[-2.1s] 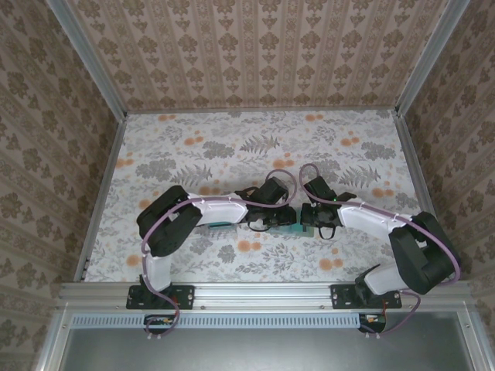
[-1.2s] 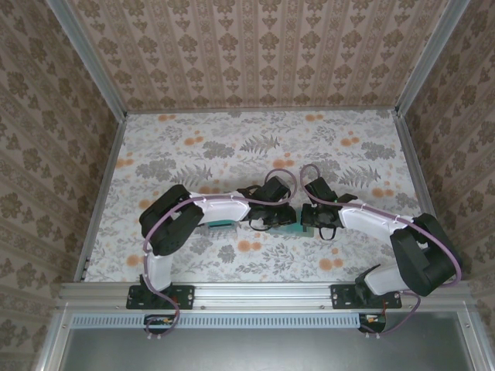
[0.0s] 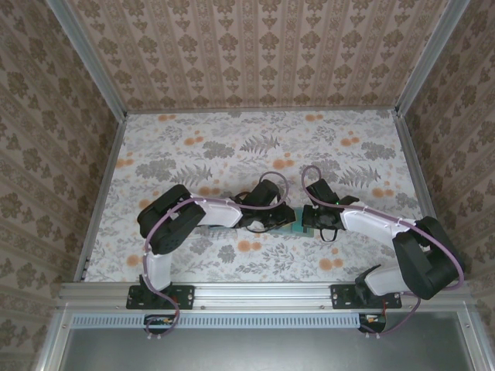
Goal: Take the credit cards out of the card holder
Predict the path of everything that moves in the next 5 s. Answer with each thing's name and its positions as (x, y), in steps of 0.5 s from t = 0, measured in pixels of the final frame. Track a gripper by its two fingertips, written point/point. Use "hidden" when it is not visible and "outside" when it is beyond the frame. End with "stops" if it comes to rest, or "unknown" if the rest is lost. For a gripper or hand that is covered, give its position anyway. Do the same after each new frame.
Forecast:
teal credit card: (295, 220) (295, 220) (291, 220) (284, 218) (275, 213) (256, 199) (226, 216) hidden hidden hidden hidden
robot's left gripper: (291, 222)/(294, 220) (293, 221)/(293, 221) (288, 220)/(288, 220) (280, 217)/(280, 217) (272, 214)/(273, 213) (252, 198)/(252, 198) (227, 204)/(227, 204) (218, 221)/(218, 221) stops
robot's right gripper: (308, 221)/(309, 221) (308, 221)/(309, 221) (309, 221)/(309, 222) (309, 222)/(310, 222) (307, 217)/(311, 218) (295, 200)/(320, 202) (298, 199)/(323, 200) stops

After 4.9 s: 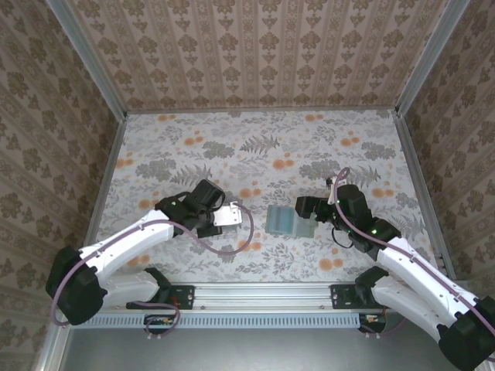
robot's left gripper: (218, 220)/(218, 220) (218, 217)/(218, 217) (217, 211)/(218, 218) (212, 176)/(234, 197) (234, 194)/(254, 197) (262, 215)/(275, 215) (271, 221)/(281, 221) (273, 222)/(283, 221) (271, 222)/(281, 221) (271, 223)/(282, 222) (276, 224)/(287, 225)
robot's right gripper: (299, 201)/(323, 202) (299, 201)/(324, 202) (299, 202)/(324, 203) (300, 208)/(320, 209) (303, 223)/(307, 223) (306, 226)/(309, 227) stops

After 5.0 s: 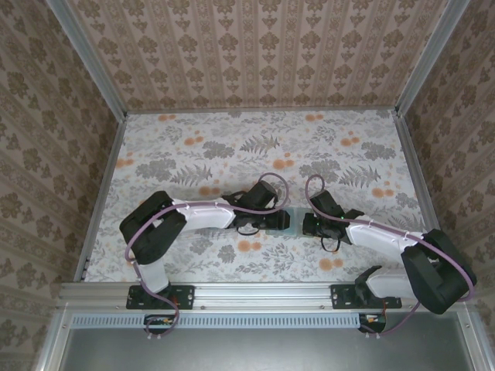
robot's left gripper: (276, 224)/(287, 224) (278, 224)/(290, 224) (276, 222)/(288, 223) (277, 222)/(289, 223) (277, 224)/(289, 225) (282, 223)/(295, 224) (286, 222)/(303, 223) (299, 217)/(315, 218) (290, 215)/(303, 216) (279, 215)/(279, 215) (279, 221)/(279, 221)
robot's right gripper: (306, 227)/(308, 227) (309, 224)/(314, 225) (316, 224)/(323, 227) (314, 226)/(320, 228) (314, 226)/(320, 228) (314, 227)/(320, 228) (314, 226)/(320, 228) (320, 219)/(329, 223) (319, 221)/(326, 223) (298, 218)/(301, 219) (294, 220)/(298, 221)

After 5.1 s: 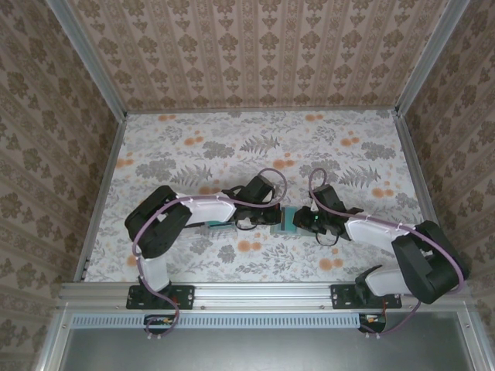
teal credit card: (288, 219) (288, 218) (289, 217) (295, 218) (295, 219) (295, 219) (294, 218) (297, 218) (306, 217) (311, 210) (292, 188)
robot's left gripper: (279, 220)/(279, 220) (279, 220)/(279, 220) (279, 219)/(279, 219) (278, 219)/(279, 219) (278, 219)/(278, 219) (286, 217)/(288, 217) (282, 221)/(283, 221) (282, 221)/(282, 221) (280, 219)/(280, 219) (276, 211)/(286, 210) (271, 196)/(279, 195)
robot's right gripper: (294, 221)/(298, 222) (292, 220)/(295, 222) (295, 220)/(295, 220) (303, 220)/(303, 220) (302, 222)/(302, 222) (302, 221)/(302, 221) (298, 220)/(302, 222) (299, 220)/(299, 220) (311, 218)/(311, 218) (316, 211)/(316, 211) (299, 190)/(299, 190)

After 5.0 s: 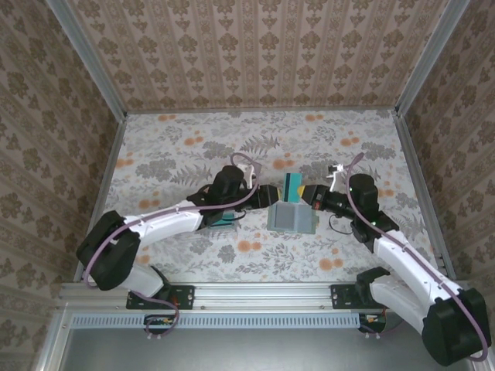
teal credit card: (292, 188) (285, 184) (282, 182) (272, 185) (246, 197) (228, 209) hidden hidden hidden (220, 216) (220, 216)
robot's left gripper: (271, 196)/(279, 195) (272, 188)/(276, 187) (274, 187)/(276, 186) (272, 187)/(272, 187) (233, 199)/(233, 199) (220, 216)/(220, 216) (218, 223)/(218, 223) (217, 223)/(217, 223) (218, 220)/(218, 223) (213, 209)/(215, 218) (212, 207)/(215, 217)
robot's right gripper: (299, 190)/(299, 190) (290, 186)/(290, 186) (288, 185)/(288, 185) (284, 186)/(295, 189) (283, 190)/(299, 192) (286, 191)/(303, 191) stops

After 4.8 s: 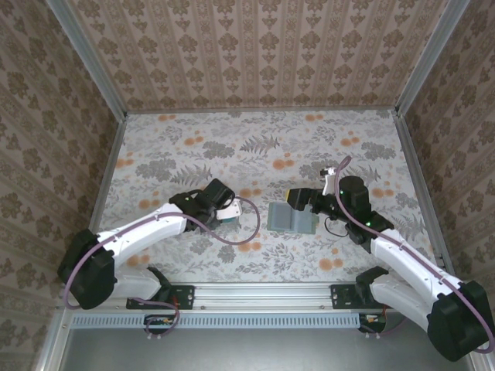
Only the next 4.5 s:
robot's left gripper: (211, 207)/(213, 216) (211, 191)/(224, 214) (212, 177)/(238, 186) (255, 204)/(268, 205) (270, 218)/(281, 217) (275, 219)/(286, 218) (283, 217)/(295, 217) (293, 217)/(305, 217) (288, 215)/(298, 215) (286, 214)/(290, 214)
robot's right gripper: (286, 193)/(304, 193) (288, 195)/(306, 196) (304, 207)/(314, 209) (309, 222)/(316, 224) (309, 222)/(314, 223) (309, 222)/(314, 224) (309, 222)/(314, 224) (311, 220)/(319, 223) (313, 219)/(319, 221) (307, 220)/(308, 220)

